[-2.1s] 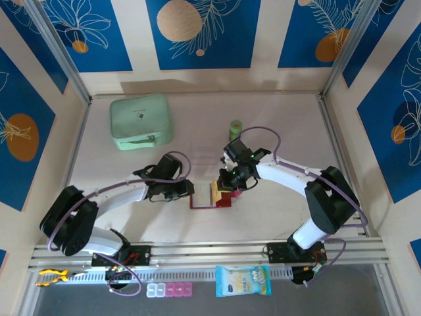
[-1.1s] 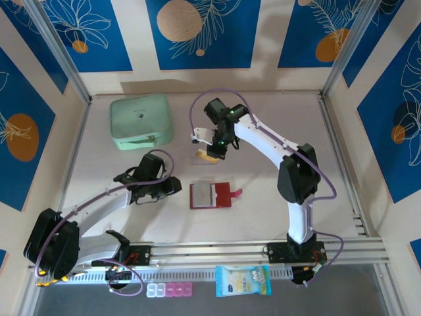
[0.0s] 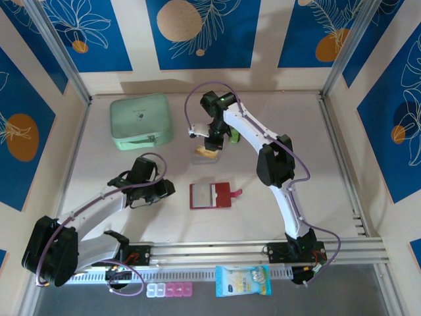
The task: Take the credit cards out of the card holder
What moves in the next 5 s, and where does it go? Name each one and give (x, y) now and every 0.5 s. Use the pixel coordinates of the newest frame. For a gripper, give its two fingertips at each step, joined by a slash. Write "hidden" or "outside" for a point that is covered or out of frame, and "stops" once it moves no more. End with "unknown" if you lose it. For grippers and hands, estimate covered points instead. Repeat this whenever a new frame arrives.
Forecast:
gold credit card: (206, 152) (205, 144) (207, 153) (208, 161) stops
robot's left gripper: (167, 194)/(173, 191) (165, 194)/(170, 191) (164, 193)/(169, 190) (163, 194)/(169, 191) (163, 194)/(169, 191) (168, 193)/(173, 190) (183, 193)/(186, 191) (192, 195)/(192, 195) stops
robot's right gripper: (210, 150)/(210, 150) (209, 143)/(209, 143) (210, 152)/(210, 151) (210, 158)/(210, 158) (210, 158)/(210, 155) (209, 153)/(210, 151) (210, 168)/(211, 167) (203, 185)/(207, 185) (202, 189)/(210, 190) (203, 192)/(208, 193) (203, 193)/(208, 194)

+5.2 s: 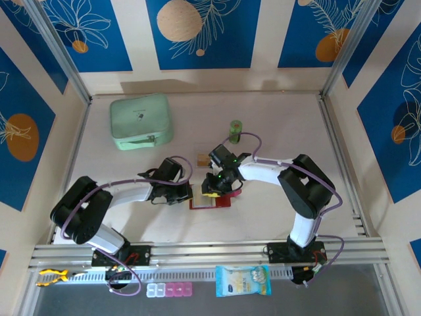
robot's left gripper: (191, 197)/(192, 197) (191, 197)/(191, 197) (189, 194)/(192, 193) (190, 198)/(190, 198) (190, 198)/(191, 198) (190, 198)/(191, 198) (189, 198)/(189, 198) (189, 191)/(193, 189) (195, 194)/(200, 191) (201, 193)/(205, 190) (212, 190)/(221, 186)
robot's right gripper: (205, 193)/(210, 194) (208, 193)/(213, 194) (209, 194)/(213, 195) (210, 192)/(214, 193) (205, 193)/(208, 194) (207, 194)/(211, 194) (207, 193)/(211, 194) (208, 194)/(211, 194) (209, 194)/(212, 195) (212, 189)/(216, 190) (231, 180)/(235, 181)

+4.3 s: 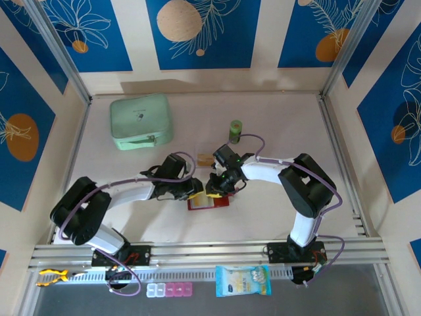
robot's left gripper: (198, 193)/(203, 191) (207, 190)/(213, 186) (217, 191)/(226, 187) (215, 193)/(225, 189) (197, 191)/(202, 189) (191, 197)/(193, 196) stops
robot's right gripper: (209, 194)/(212, 195) (220, 183)/(224, 184) (237, 180)/(241, 182) (236, 182)/(240, 184) (217, 188)/(220, 189) (210, 195)/(213, 196) (212, 197)/(215, 198) (210, 193)/(214, 195) (205, 192)/(209, 194) stops

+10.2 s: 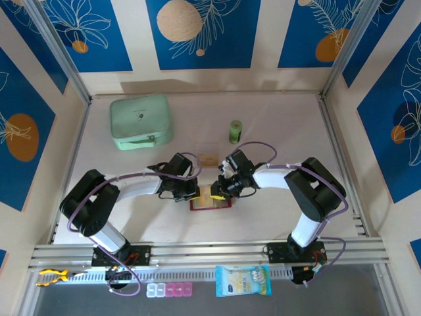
gold credit card: (206, 196) (207, 196) (208, 183) (209, 168) (210, 153) (209, 154) (208, 158) stops
robot's left gripper: (198, 196)/(199, 196) (198, 196)/(199, 196) (198, 196)/(198, 196) (191, 187)/(192, 186) (179, 192)/(181, 191) (176, 192)/(178, 191) (178, 193)/(179, 192) (188, 195)/(189, 195) (192, 194)/(192, 194) stops
robot's right gripper: (211, 195)/(214, 196) (213, 194)/(213, 194) (221, 189)/(221, 189) (224, 172)/(224, 172) (216, 151)/(216, 151) (211, 150)/(211, 150) (214, 154)/(214, 151) (214, 161)/(216, 159) (216, 175)/(218, 174) (211, 183)/(214, 184) (208, 187)/(213, 189)

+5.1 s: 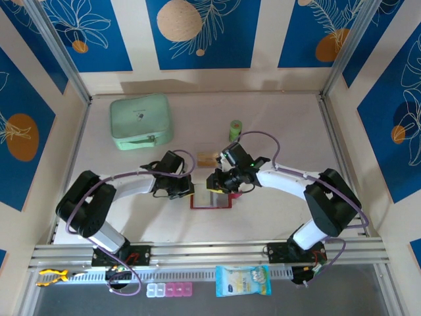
robot's left gripper: (193, 193)/(193, 193) (193, 196)/(193, 196) (192, 196)/(192, 196) (191, 196)/(192, 196) (191, 196)/(192, 196) (190, 196)/(191, 196) (195, 192)/(199, 190) (199, 194)/(203, 192) (202, 194)/(206, 193) (213, 189)/(219, 187) (217, 193)/(226, 190)
robot's right gripper: (208, 188)/(212, 189) (205, 191)/(211, 192) (204, 195)/(210, 197) (202, 194)/(207, 196) (205, 194)/(210, 195) (207, 194)/(212, 196) (208, 194)/(213, 196) (210, 194)/(213, 195) (212, 188)/(215, 190) (225, 178)/(229, 180) (234, 177)/(238, 180)

